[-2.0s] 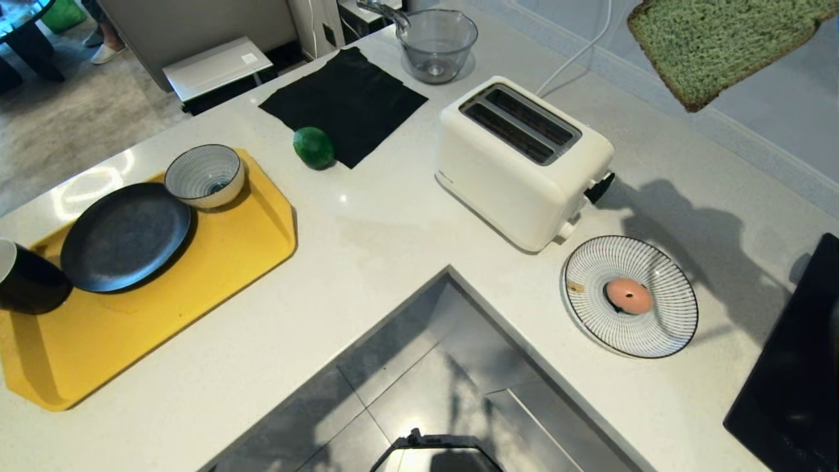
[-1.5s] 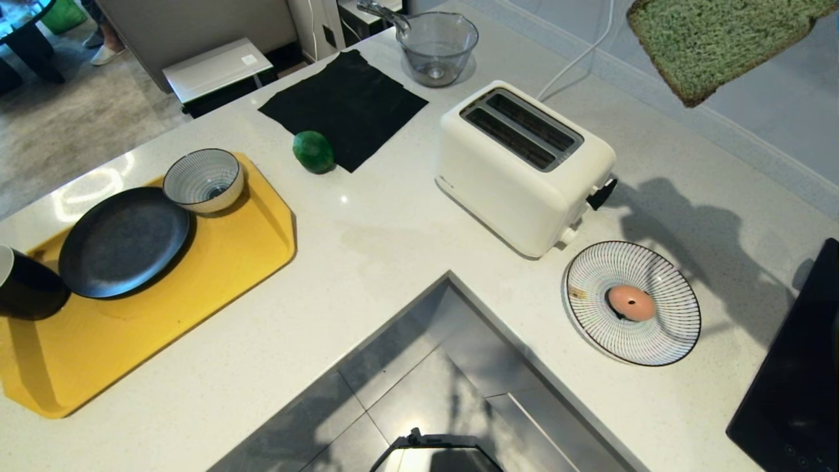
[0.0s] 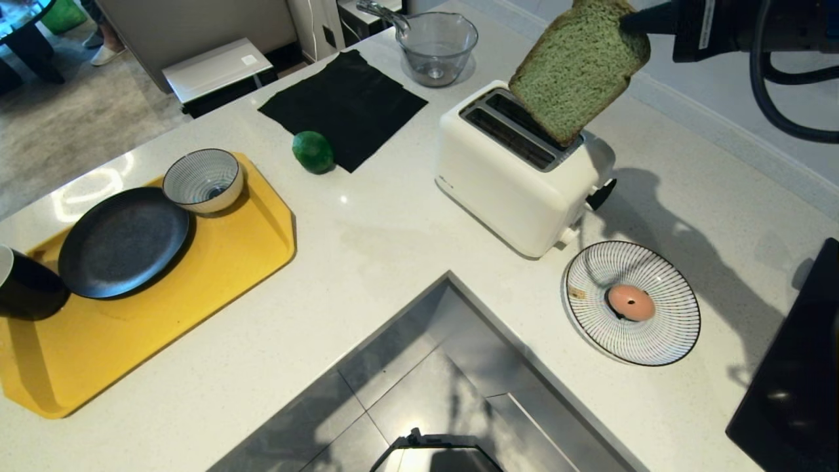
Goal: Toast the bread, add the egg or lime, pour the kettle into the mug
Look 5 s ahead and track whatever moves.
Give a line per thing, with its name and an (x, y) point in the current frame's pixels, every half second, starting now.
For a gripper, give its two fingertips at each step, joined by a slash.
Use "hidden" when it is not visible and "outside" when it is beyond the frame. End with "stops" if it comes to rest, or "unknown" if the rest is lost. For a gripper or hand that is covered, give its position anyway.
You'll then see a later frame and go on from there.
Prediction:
green bread slice: (581, 71) (563, 83) (558, 93) (546, 111) (540, 120) (535, 126) (531, 130) (534, 124) (537, 118) stops
robot's right gripper: (622, 20)/(624, 20) (600, 41)/(602, 41) (592, 55)/(593, 54) (574, 77)/(575, 76) (562, 94)/(563, 94) (557, 104)/(558, 103) (553, 105)/(555, 104) (538, 111)/(577, 97) (549, 105)/(605, 85) (631, 65)/(688, 57) (707, 81)/(710, 80)

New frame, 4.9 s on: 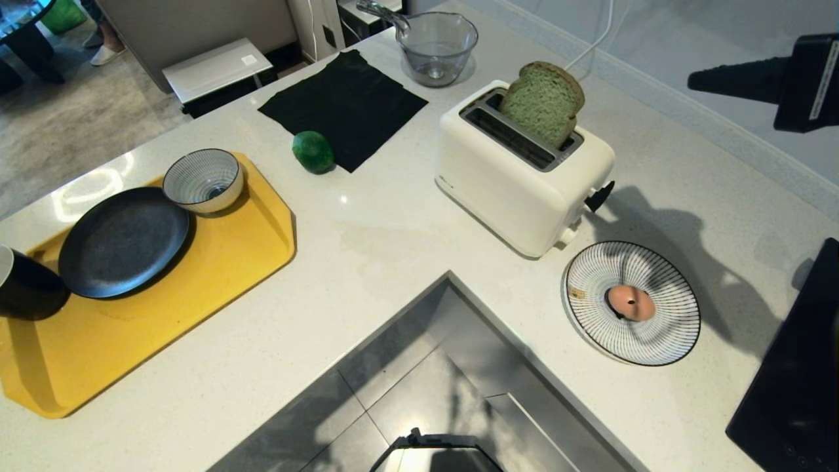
green bread slice: (539, 113) (539, 113) (539, 113) (539, 113) (539, 113) (539, 113) (539, 113) (539, 113) (539, 113) (535, 121) (531, 130)
robot's right gripper: (689, 75)/(714, 72) (724, 102)/(725, 102) (691, 181)/(692, 181) (675, 209)/(676, 209) (646, 209)/(647, 209) (620, 164)/(622, 164) (618, 167)/(619, 167) (620, 174)/(621, 174) (600, 185)/(601, 185) (590, 196)/(591, 195) (584, 207)/(584, 207)

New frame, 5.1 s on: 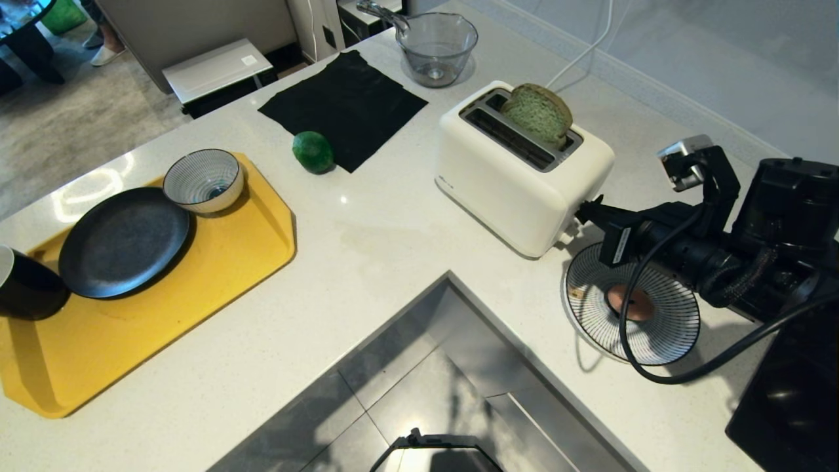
robot's right gripper: (583, 209)/(584, 209) (579, 222)/(580, 222) (575, 225)/(576, 225) (573, 226)/(574, 226) (572, 227)/(573, 226) (572, 227)/(573, 227) (572, 226)/(573, 226) (573, 225)/(574, 225) (574, 224)/(575, 224) stops

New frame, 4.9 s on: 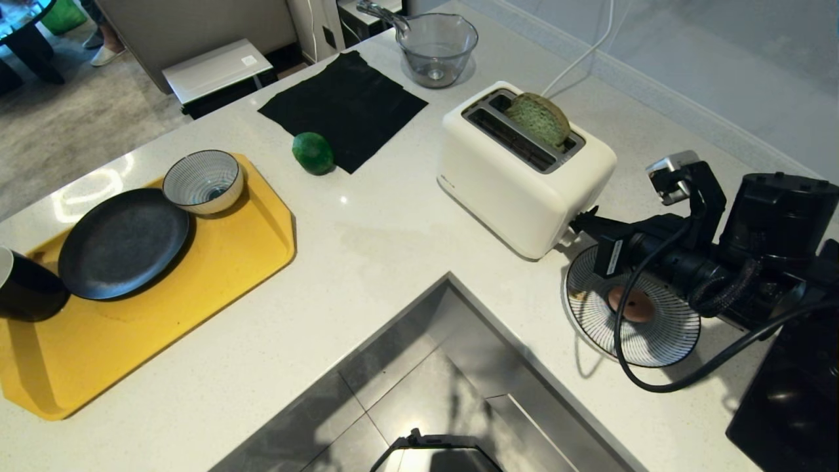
green bread slice: (531, 138) (534, 130) (538, 122) (541, 114) stops
black toaster lever: (585, 219) (590, 212) (595, 206) (600, 199) stops
robot's right gripper: (578, 221)/(579, 221) (586, 211)/(587, 211) (617, 187)/(618, 186) (674, 139)/(676, 139) (737, 124)/(738, 124) (748, 120)/(749, 120) (684, 115)/(716, 121) (604, 111)/(657, 111) (576, 98)/(636, 76) (551, 101)/(609, 75) (541, 99)/(598, 74)

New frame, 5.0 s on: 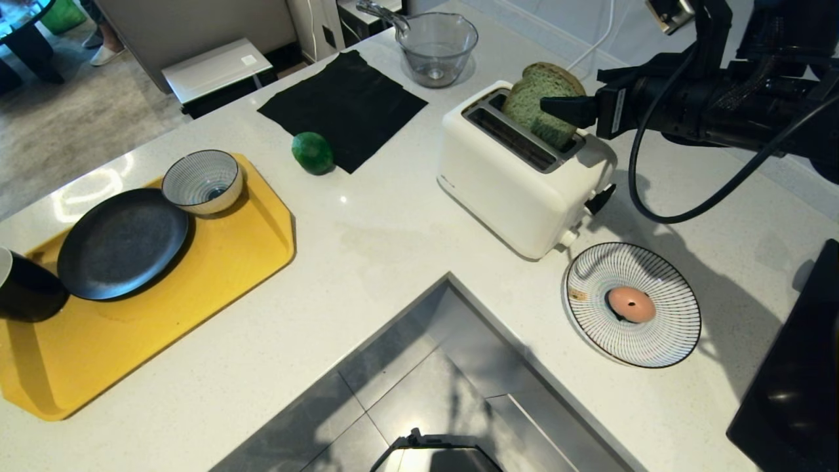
green bread slice: (541, 114) (541, 114) (541, 114) (541, 113) (544, 110) (574, 80) (603, 49) (667, 18) (738, 5) (779, 6) (804, 5)
robot's right gripper: (541, 99)/(598, 74) (535, 102)/(591, 78) (538, 100)/(595, 79) (539, 99)/(595, 78) (553, 94)/(585, 82) (575, 51)/(578, 50) (611, 11)/(613, 11) outside outside outside outside

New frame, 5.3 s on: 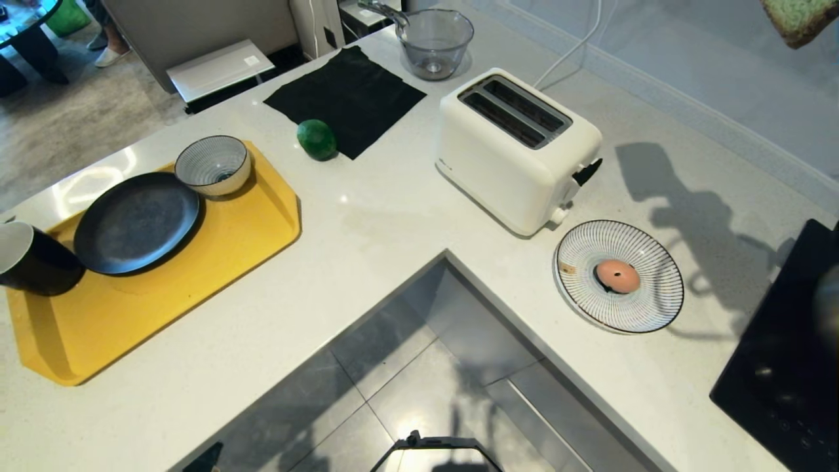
green bread slice: (811, 4) (804, 7) (804, 18) (808, 41) (802, 47) (798, 53) (808, 69) (813, 85) (816, 80) (819, 78) (821, 76)

